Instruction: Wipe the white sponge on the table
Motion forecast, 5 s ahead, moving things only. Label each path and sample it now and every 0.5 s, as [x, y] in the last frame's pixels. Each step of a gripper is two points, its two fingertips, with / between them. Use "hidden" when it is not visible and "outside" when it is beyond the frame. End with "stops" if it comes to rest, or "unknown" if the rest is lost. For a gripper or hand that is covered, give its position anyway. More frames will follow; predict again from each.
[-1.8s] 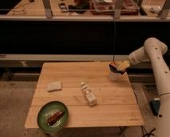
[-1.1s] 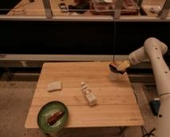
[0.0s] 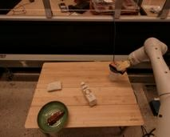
robot's right gripper: [118, 68]/[126, 59] [118, 67]/[125, 57] [104, 71]/[107, 56] [94, 80]/[92, 62] [94, 79]/[92, 62] [80, 68]/[80, 50] [73, 73]/[71, 56] [70, 75]/[68, 57] [60, 83]/[55, 66] [57, 86]/[51, 71] [56, 87]/[51, 73]

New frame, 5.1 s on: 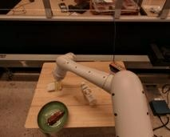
white sponge: [54, 86] [54, 86] [55, 87] [57, 89] [65, 88] [73, 81] [67, 74] [56, 81] [57, 86] [67, 91] [75, 84]
robot's right gripper: [56, 89]/[51, 74] [55, 91]/[51, 77] [54, 90]/[52, 83] [55, 88]/[53, 84] [63, 90]/[62, 87] [74, 81]/[73, 78] [65, 75]/[65, 72] [52, 80]/[52, 76] [52, 89]/[51, 84] [65, 94]/[63, 90] [75, 84]/[75, 80]

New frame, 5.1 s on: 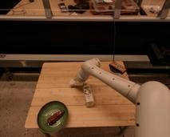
white sponge: [77, 82] [67, 78] [55, 83] [56, 92] [71, 90] [73, 84] [62, 77] [50, 84] [53, 92] [68, 93] [75, 83]
robot's right gripper: [75, 83]/[75, 79] [65, 79]/[65, 75] [54, 84]/[53, 79] [55, 93]/[54, 88] [69, 91]/[68, 87] [71, 84]/[70, 80] [60, 78]/[60, 74] [48, 85]/[47, 81] [51, 93]/[50, 89] [67, 93]/[66, 89] [75, 83]/[74, 79]

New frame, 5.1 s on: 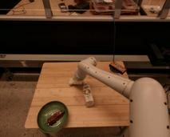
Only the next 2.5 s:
white sponge: [76, 81] [63, 78] [53, 84] [62, 92] [71, 86] [76, 83]
robot's right gripper: [74, 81]/[74, 77] [61, 79]/[61, 75] [51, 85]/[50, 81] [60, 92]/[59, 88] [74, 88]/[73, 84] [72, 80]/[72, 76]

